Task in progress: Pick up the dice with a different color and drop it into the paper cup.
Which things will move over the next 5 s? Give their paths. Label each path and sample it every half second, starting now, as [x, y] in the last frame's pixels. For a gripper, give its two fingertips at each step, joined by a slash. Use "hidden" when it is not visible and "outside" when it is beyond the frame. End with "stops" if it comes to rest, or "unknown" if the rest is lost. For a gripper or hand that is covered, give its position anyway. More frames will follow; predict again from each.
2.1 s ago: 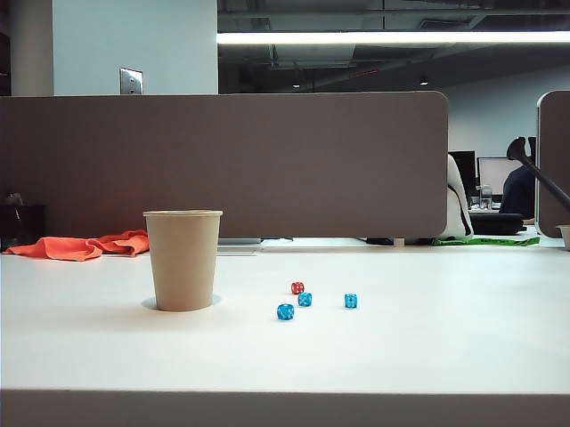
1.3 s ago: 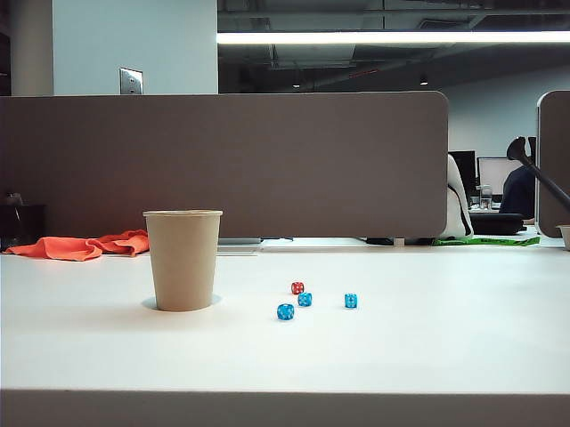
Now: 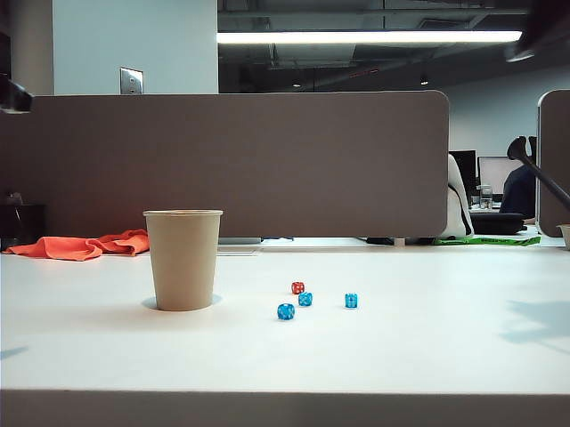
robot's left gripper: [30, 104]/[30, 104] [49, 104]/[49, 104] [49, 104]/[49, 104] [49, 104]/[49, 104] [50, 102]/[50, 102] [51, 95]/[51, 95] stops
robot's right gripper: [515, 54]/[515, 54] [374, 119]/[374, 119] [330, 166]/[330, 166] [298, 217]/[302, 216] [289, 246]/[306, 245] [288, 263]/[306, 261] [279, 260]/[307, 258] [281, 259]/[305, 257] [279, 261]/[303, 259] [277, 278]/[301, 276] [276, 291]/[300, 289]

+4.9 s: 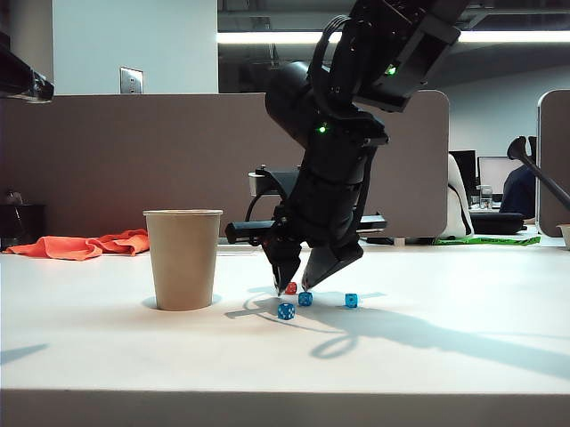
red die: [290, 288] [290, 288] [290, 288] [289, 288] [288, 288] [287, 289] [283, 289] [282, 289] [277, 280] [273, 259] [269, 156]
robot's right gripper: [277, 291]/[302, 289] [270, 284]/[294, 282] [269, 279]/[293, 277] [269, 283]/[293, 282] [265, 284]/[289, 284] [264, 290]/[288, 289] [268, 290]/[284, 290] [272, 290]/[279, 289] [268, 281]/[275, 280] [264, 262]/[272, 262] [261, 161]/[269, 163]

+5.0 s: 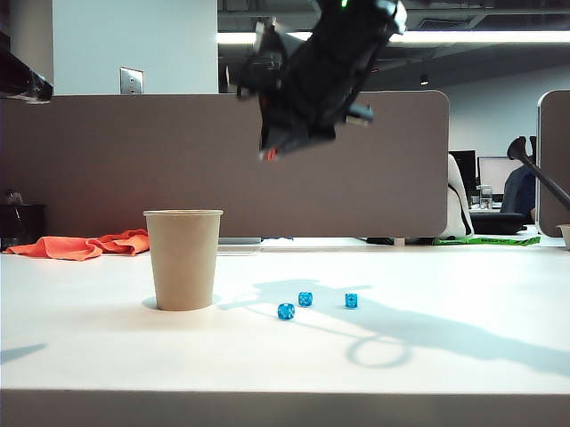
red die: [269, 154] [193, 113] [176, 134] [165, 157] [171, 171] hidden hidden hidden hidden hidden hidden
robot's left gripper: [50, 94]/[50, 94] [50, 94]/[50, 94] [49, 95]/[49, 95] [48, 97]/[48, 97] [48, 97]/[48, 97] [48, 97]/[48, 97] [47, 98]/[47, 98] [16, 55]/[16, 55] outside outside outside
robot's right gripper: [261, 158]/[269, 160] [185, 104]/[194, 107] [161, 128]/[171, 131] [152, 142]/[162, 146] [159, 166]/[168, 168] [153, 165]/[174, 170] [157, 147]/[158, 147] [258, 59]/[258, 59] [409, 59]/[410, 59] [517, 57]/[518, 57] outside

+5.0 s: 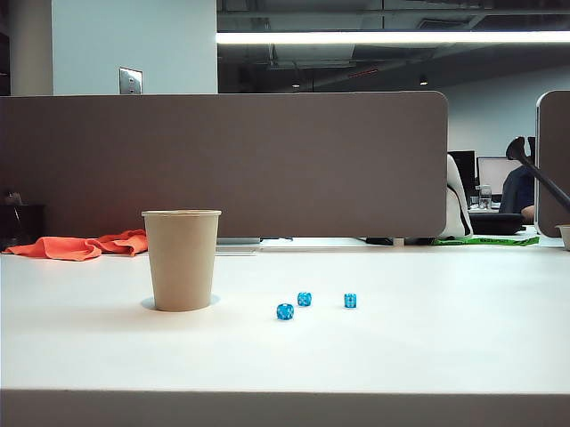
robot's left gripper: outside outside outside outside [9, 48]/[9, 48] [25, 77]/[25, 77] [44, 139]/[44, 139] [27, 151]/[27, 151] outside outside outside

